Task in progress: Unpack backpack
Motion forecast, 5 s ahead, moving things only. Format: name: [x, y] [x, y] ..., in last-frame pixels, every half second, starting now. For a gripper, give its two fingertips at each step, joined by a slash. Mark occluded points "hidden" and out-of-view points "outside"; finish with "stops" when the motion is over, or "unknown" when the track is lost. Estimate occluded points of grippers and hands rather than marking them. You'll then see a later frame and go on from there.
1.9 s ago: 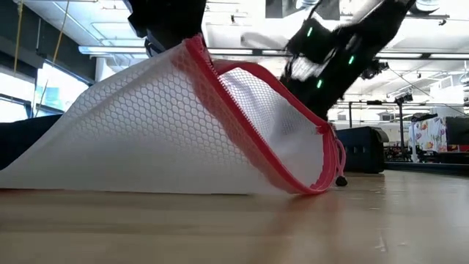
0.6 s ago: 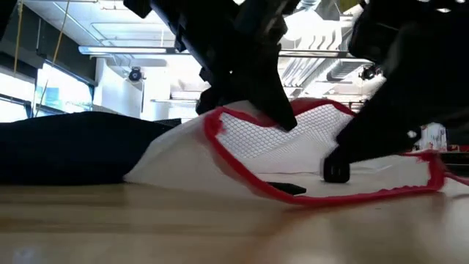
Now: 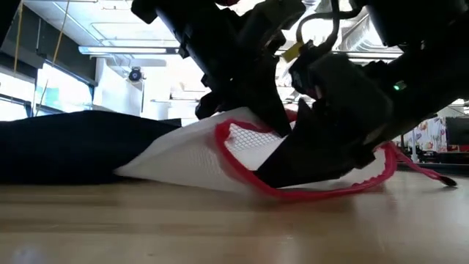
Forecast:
white mesh pouch with red zipper: [253, 155] [253, 151] [234, 152] [199, 165] [172, 167] [184, 149] [214, 125] [223, 112] [221, 105] [222, 103] [229, 120]
robot's left gripper: [286, 134]/[286, 134] [265, 148]/[265, 148] [267, 144]/[267, 144] [226, 157]/[226, 157] [207, 156]/[207, 156] [235, 134]/[235, 134] [265, 115]/[265, 115] [330, 23]/[330, 23] [313, 58]/[313, 58] [281, 83]/[281, 82] [188, 24]/outside
robot's right gripper: [261, 198]/[268, 199] [301, 208]/[302, 208] [421, 163]/[421, 163] [466, 44]/[465, 45] [339, 144]/[339, 144] [310, 145]/[320, 153] [416, 62]/[398, 88] [386, 100]/[375, 116] [362, 104]/[353, 119] [292, 165]/[288, 167] [316, 217]/[313, 209]

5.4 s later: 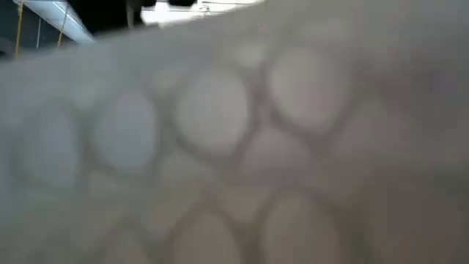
white mesh pouch with red zipper: [234, 132] [234, 132] [234, 132] [234, 132] [217, 114] [213, 110] [213, 110] [213, 113] [218, 128] [223, 138] [238, 198]
robot's left gripper: [141, 93]/[133, 83] [169, 151]/[168, 151] [126, 164]/[126, 164] [180, 187]/[180, 187] [205, 179]/[205, 179] [202, 187]/[202, 187] [193, 170]/[193, 170] [109, 144]/[109, 144] [139, 228]/[139, 228] [147, 226]/[147, 226] [126, 231]/[126, 231]
robot's right gripper: [314, 213]/[311, 207] [294, 197]/[291, 196] [295, 203]/[291, 197] [278, 186]/[272, 185] [221, 142]/[224, 150] [236, 169]/[223, 167] [185, 188]/[189, 183] [194, 197]/[198, 194] [200, 209]/[194, 198] [206, 215]/[201, 204] [336, 211]/[305, 200]

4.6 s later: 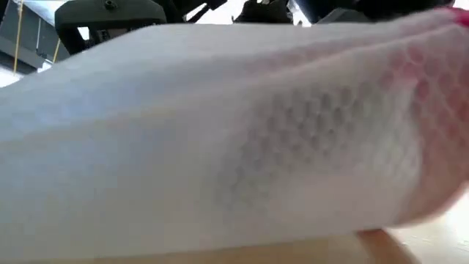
white mesh pouch with red zipper: [224, 139] [242, 213] [117, 205] [117, 205] [117, 205] [117, 205] [112, 199] [90, 175] [84, 179] [81, 182] [81, 182]
robot's left gripper: [142, 227]/[142, 227] [123, 231]/[123, 231] [121, 146]/[121, 146] [135, 107]/[135, 107] [144, 100]/[144, 100] [222, 114]/[223, 113] [252, 164]/[255, 162] [171, 144]/[171, 146] [166, 127]/[167, 127] [147, 122]/[147, 122] [144, 123]/[144, 123]
robot's right gripper: [219, 218]/[213, 209] [383, 211]/[341, 201] [332, 147]/[335, 151] [253, 160]/[275, 165] [280, 83]/[296, 96] [377, 51]/[376, 82] [367, 72]/[358, 101] [327, 101]/[326, 122] [298, 139]/[315, 140] [308, 171]/[326, 172] [310, 184]/[322, 185]

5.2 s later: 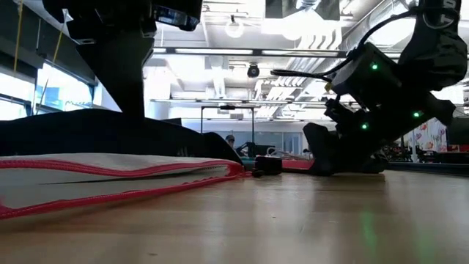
white mesh pouch with red zipper: [81, 182] [81, 182] [78, 181] [74, 180] [83, 159] [110, 130] [142, 132] [116, 134] [111, 101] [106, 103] [101, 112]
black pen: [300, 172] [336, 171] [336, 149] [337, 127] [328, 115] [315, 111] hidden hidden [196, 121] [173, 150] [151, 168]
robot's left gripper: [141, 124]/[141, 124] [139, 120]/[139, 121] [170, 156]/[181, 163] [175, 178]/[182, 188] [180, 142]/[180, 142] [211, 101]/[211, 101] [237, 97]/[237, 97] [212, 101]/[212, 101] outside [192, 24]/[192, 24] [145, 49]/[145, 49]
robot's right gripper: [320, 185]/[322, 185] [352, 173]/[352, 173] [362, 132]/[362, 132] [356, 124]/[356, 124] [374, 115]/[374, 115] [321, 115]/[321, 115] [222, 132]/[224, 134] [200, 121]/[217, 152] outside/[301, 21] [288, 70]/[303, 85] [271, 119]/[266, 120]

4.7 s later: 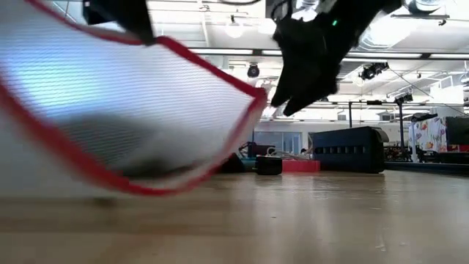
white mesh pouch with red zipper: [103, 114] [100, 111] [99, 108] [104, 108] [130, 115] [124, 120] [112, 125] [99, 130] [100, 128] [103, 126] [117, 124]
black pen: [158, 170] [147, 167] [147, 166] hidden hidden hidden hidden hidden hidden hidden hidden
small rounded black block: [268, 165] [268, 165] [271, 159] [282, 135] hidden hidden hidden [152, 165] [152, 165] hidden hidden
small red roll: hidden hidden [264, 164] [264, 164] hidden [264, 164] [264, 164] [264, 164] [265, 164] [275, 158] [303, 135]
robot's left gripper: [153, 45]/[153, 45] [148, 50]/[148, 50] [155, 52]/[155, 52] [165, 53]/[165, 53] [207, 50]/[207, 50] [191, 65]/[191, 65] [178, 71]/[178, 71] [163, 83]/[163, 83] [164, 84]/[164, 84] [169, 87]/[169, 87] [183, 80]/[183, 80]
robot's right gripper: [274, 106]/[284, 114] [277, 144]/[266, 143] [273, 178]/[267, 173] [288, 117]/[284, 122] [246, 95]/[249, 108] [184, 106]/[203, 139] [254, 19]/[254, 57] [261, 116]/[261, 118] [270, 163]/[254, 158] [281, 173]/[276, 172] [324, 127]/[317, 134]

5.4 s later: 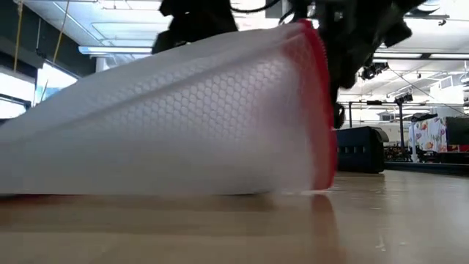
white mesh pouch with red zipper: [172, 121] [181, 122] [189, 123] [198, 125] [174, 114] [150, 103] [170, 123] [190, 143] [186, 146] stops
robot's left gripper: [244, 61]/[244, 61] [244, 61]/[244, 61] [240, 59]/[240, 59] [235, 61]/[235, 61] [234, 59]/[234, 59] [240, 25]/[240, 25] [238, 22]/[238, 22] [240, 79]/[240, 79] [240, 100]/[240, 100] stops
robot's right gripper: [275, 115]/[278, 129] [209, 126]/[225, 153] [232, 84]/[248, 129] [321, 147]/[340, 168] [253, 160]/[265, 176] [267, 26]/[267, 26] [311, 116]/[311, 116] [354, 113]/[357, 119] [307, 94]/[315, 103] [291, 140]/[293, 139] [281, 149]/[282, 149]

